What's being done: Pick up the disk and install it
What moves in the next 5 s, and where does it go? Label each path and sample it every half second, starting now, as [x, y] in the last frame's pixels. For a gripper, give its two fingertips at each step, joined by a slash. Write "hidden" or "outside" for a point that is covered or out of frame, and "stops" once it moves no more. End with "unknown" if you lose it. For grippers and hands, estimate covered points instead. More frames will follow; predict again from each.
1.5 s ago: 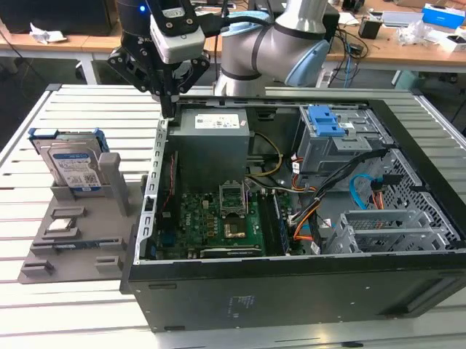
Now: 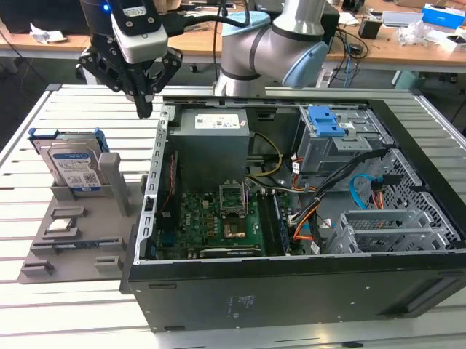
black robot gripper: [141, 117]/[148, 117] [135, 117]/[141, 117] [127, 117]/[133, 117] [116, 117]/[122, 117] [108, 117]/[115, 117] [101, 117]/[107, 117] [94, 117]/[100, 117] [87, 117]/[94, 117] [78, 117]/[84, 117] [69, 117]/[75, 117] [59, 117]/[65, 117]

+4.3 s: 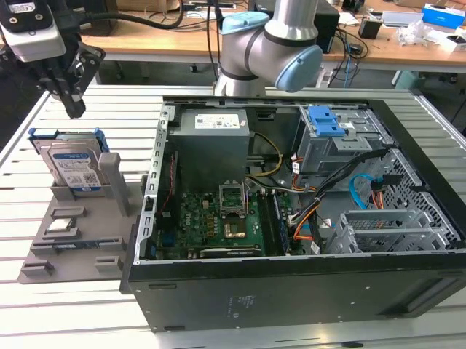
black robot gripper: [73, 117]/[79, 117] [63, 117]/[70, 117] [53, 117]/[59, 117] [43, 117]/[49, 117] [37, 117]/[42, 117] [30, 117]/[36, 117] [23, 117]/[30, 117] [17, 117]/[24, 117] [12, 117]/[18, 117] [6, 117]/[12, 117] [3, 117]/[9, 117]

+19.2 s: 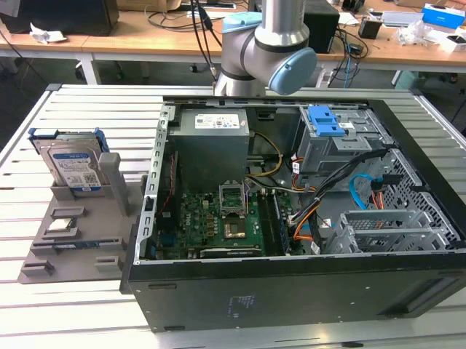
black robot gripper: outside outside outside outside [3, 121]/[6, 117] [5, 122]/[8, 118] [10, 123]/[13, 119] [14, 124]/[17, 121] [18, 126]/[21, 122] [21, 127]/[24, 123] [23, 128]/[26, 124]

